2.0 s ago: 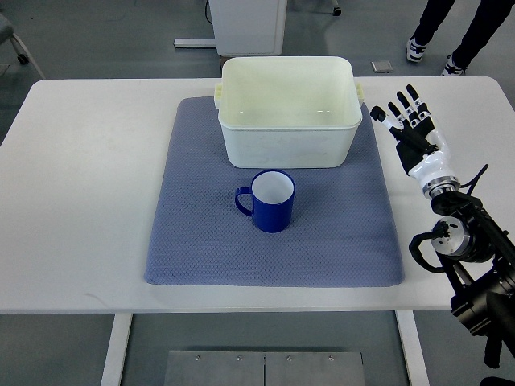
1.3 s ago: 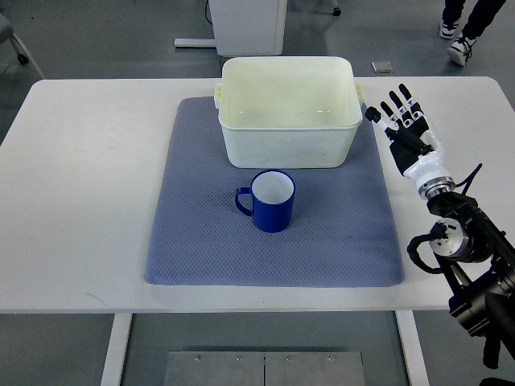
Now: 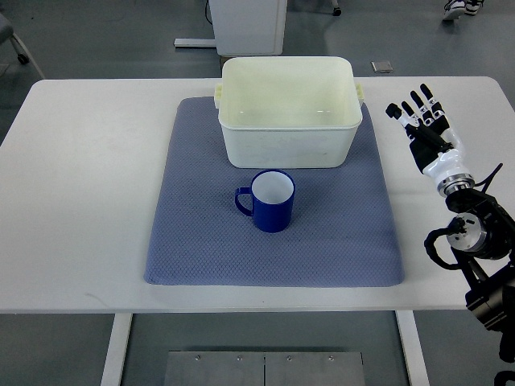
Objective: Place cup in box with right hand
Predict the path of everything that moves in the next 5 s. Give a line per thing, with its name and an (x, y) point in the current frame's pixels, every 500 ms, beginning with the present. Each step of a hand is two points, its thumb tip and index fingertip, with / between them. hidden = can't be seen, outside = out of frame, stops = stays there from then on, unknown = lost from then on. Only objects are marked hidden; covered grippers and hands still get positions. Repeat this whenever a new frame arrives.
blue mug: (270, 201) (270, 201) (270, 201) (270, 201) (270, 201) (270, 201) (270, 201) (270, 201) (270, 201) (272, 197) (280, 186)
right robot hand: (389, 109)/(422, 85) (399, 114)/(432, 90) (410, 80)/(445, 47) (379, 63)/(410, 8) (313, 130)/(322, 51) (289, 177)/(289, 95) (285, 202)/(284, 125) (274, 215)/(274, 144) (263, 220)/(263, 155) (257, 218)/(260, 161) (264, 204)/(271, 158)

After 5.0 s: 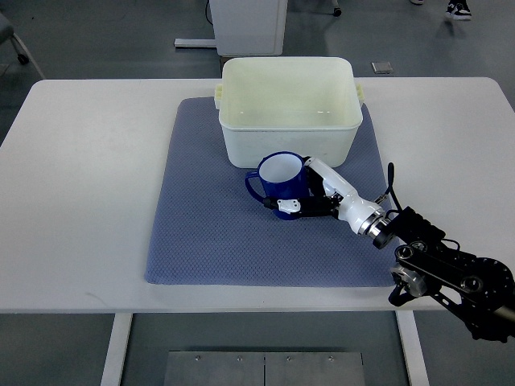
blue mug: (281, 185) (317, 120) (354, 56) (330, 46) (311, 61) (301, 75) (289, 98) (264, 116) (258, 120) stops
right robot hand: (265, 203)/(272, 158) (298, 140)/(314, 88) (330, 78)/(355, 18) (306, 61)/(331, 11) (287, 72)/(312, 29) (277, 85)/(300, 43) (276, 101)/(302, 43) (314, 75)/(347, 14) (346, 77)/(380, 32) (373, 90)/(405, 64) (401, 103)/(430, 96)

